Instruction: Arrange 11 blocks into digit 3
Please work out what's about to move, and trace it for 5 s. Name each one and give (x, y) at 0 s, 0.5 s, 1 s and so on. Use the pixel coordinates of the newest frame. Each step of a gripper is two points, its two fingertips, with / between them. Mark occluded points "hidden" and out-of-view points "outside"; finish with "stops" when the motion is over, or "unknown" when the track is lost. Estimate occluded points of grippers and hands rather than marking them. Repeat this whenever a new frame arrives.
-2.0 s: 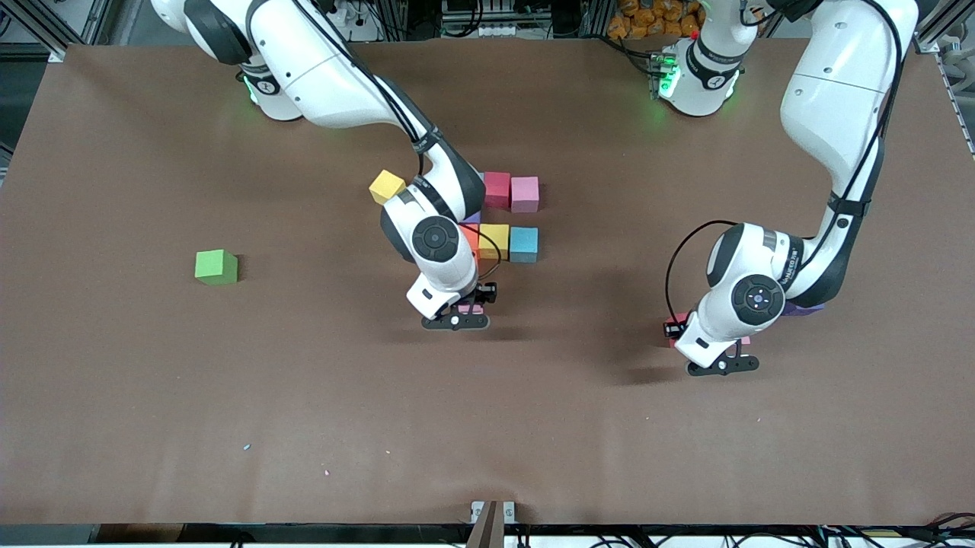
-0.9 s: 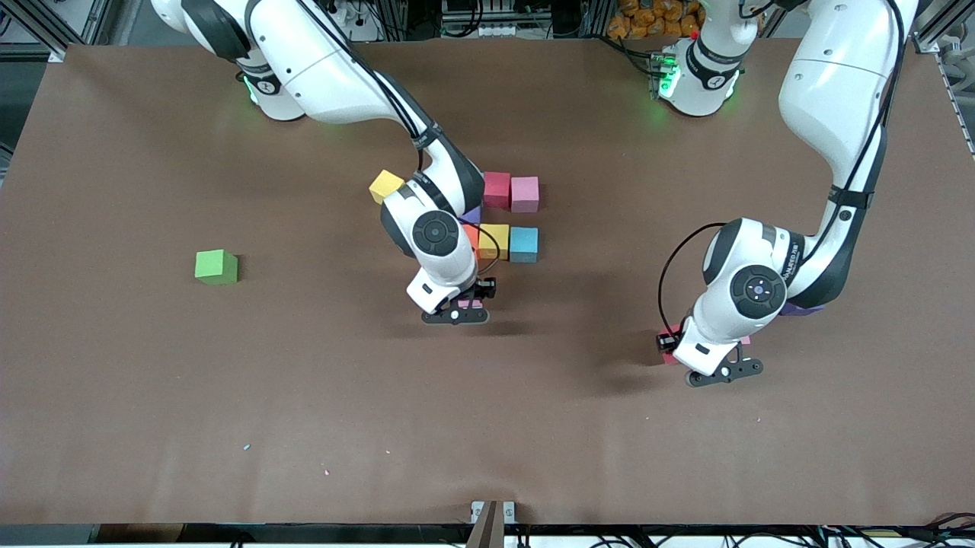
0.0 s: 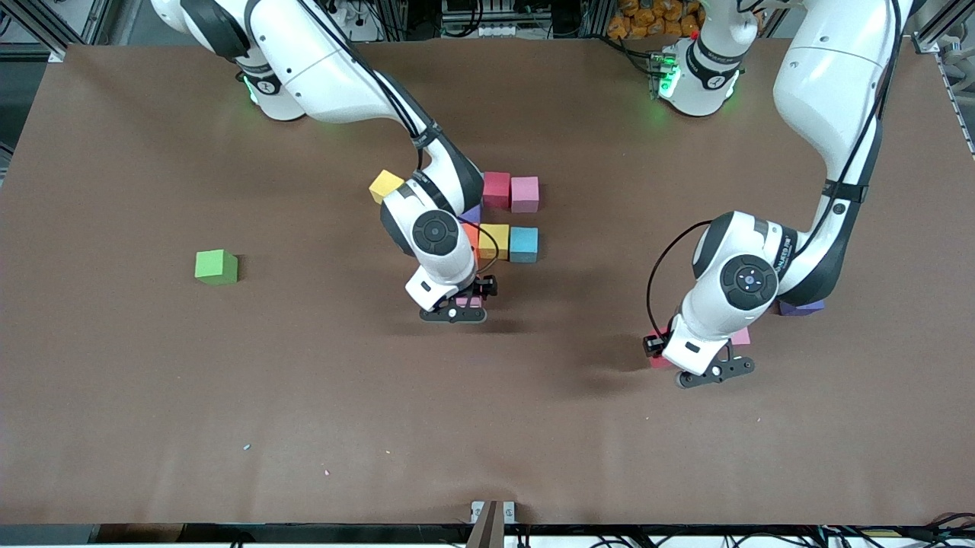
red block: (664, 350) (649, 347) (621, 340) (596, 330) (572, 321) (558, 320) (536, 313) (517, 307) (511, 302) (507, 298) (504, 295)
robot's left gripper: (655, 354)/(682, 348) (642, 354)/(668, 345) (617, 348)/(640, 334) (593, 339)/(612, 320) (571, 328)/(586, 307) (559, 332)/(569, 308) (536, 325)/(543, 300) (518, 318)/(522, 293) (514, 313)/(516, 288) (509, 307)/(511, 282) (507, 306)/(509, 282)
robot's right gripper: (447, 296)/(483, 296) (446, 297)/(486, 296) (424, 284)/(467, 283) (365, 279)/(410, 281) (231, 262)/(281, 263) (128, 240)/(179, 242) (116, 252)/(169, 254) (108, 257)/(163, 259) (106, 264)/(162, 266) stops

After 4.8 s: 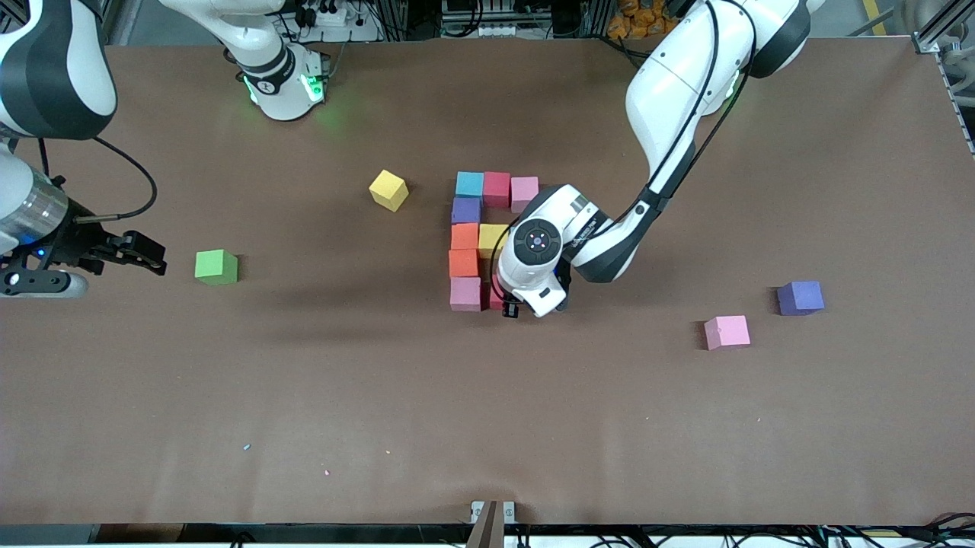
robot's left gripper: (507, 306)/(509, 281) (506, 307)/(507, 282) (498, 309)/(499, 285) (496, 309)/(497, 285) (496, 309)/(496, 285) (495, 312)/(496, 281) (491, 316)/(493, 277) (493, 311)/(499, 270) (536, 313)/(555, 272) (620, 324)/(654, 292) (696, 332)/(735, 308)

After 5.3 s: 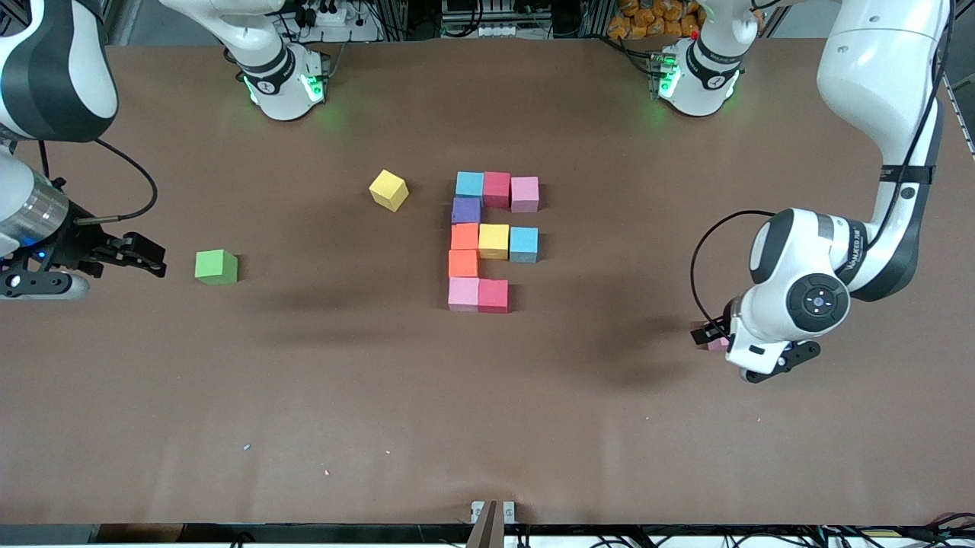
pink block: (727, 332) (727, 332) (727, 332) (726, 332) (715, 332) (673, 331) (625, 326) (572, 317) (542, 309) (529, 302) (525, 301)
robot's left gripper: (705, 334)/(746, 315) (717, 340)/(758, 324) (708, 344)/(748, 330) (712, 342)/(752, 331) (714, 339)/(739, 332) (688, 346)/(707, 330) (621, 341)/(633, 320) (567, 331)/(574, 308) (540, 321)/(540, 297) (532, 316)/(529, 292) (527, 315)/(524, 292)
robot's right gripper: (105, 273)/(163, 273) (105, 273)/(163, 273) (105, 273)/(163, 273) (105, 273)/(163, 273) (105, 273)/(163, 273) (105, 273)/(163, 273) (107, 273)/(164, 272) (111, 269)/(169, 268) (105, 257)/(163, 258) (63, 231)/(124, 235) (73, 233)/(131, 240)

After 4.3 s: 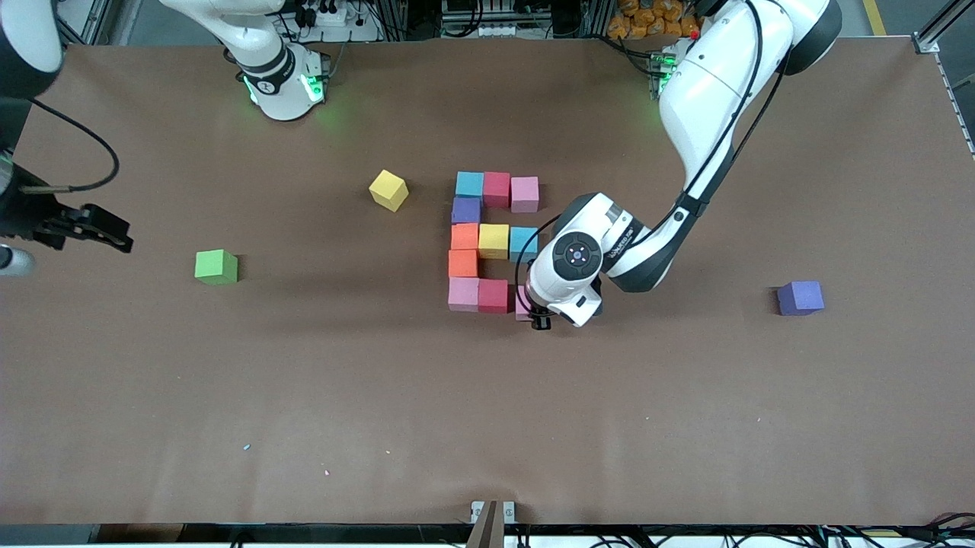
robot's left gripper: (533, 316)/(530, 292) (528, 315)/(524, 292) (526, 315)/(523, 292) (521, 312)/(519, 289) (521, 314)/(519, 286) (520, 324)/(517, 285) (521, 317)/(525, 274) (555, 318)/(568, 274) (600, 304)/(627, 263) (643, 294)/(683, 260) (677, 272)/(727, 244)
robot's right gripper: (70, 245)/(131, 248) (72, 232)/(132, 237) (71, 232)/(129, 241) (67, 232)/(124, 241) outside/(55, 217) (14, 209)/(76, 219) (25, 212)/(87, 221) (33, 215)/(95, 224) (35, 217)/(96, 225) (41, 228)/(103, 235) (35, 236)/(98, 243)

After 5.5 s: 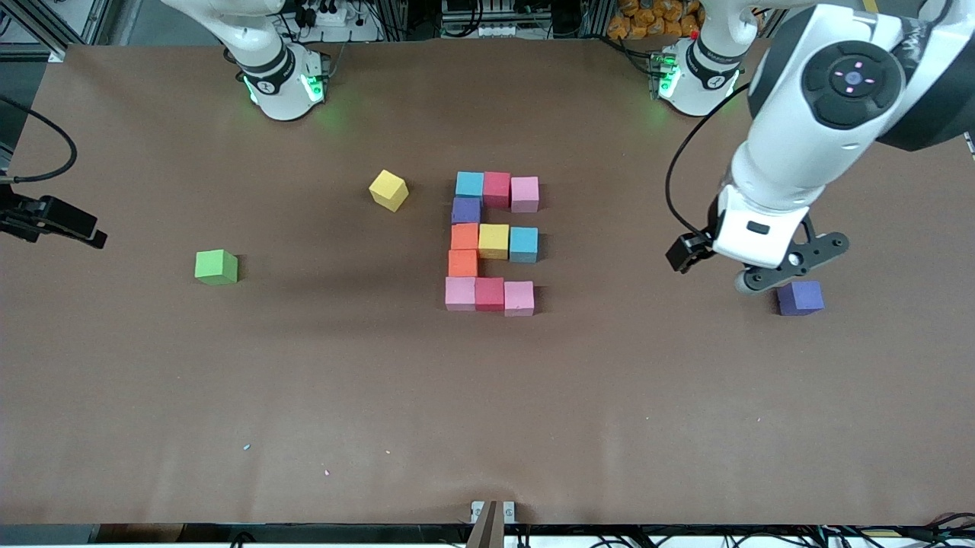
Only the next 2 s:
robot's left gripper: (682, 268)/(735, 245) (750, 254)/(808, 238) (817, 213)/(880, 207) (810, 197)/(873, 193) (803, 194)/(867, 192)

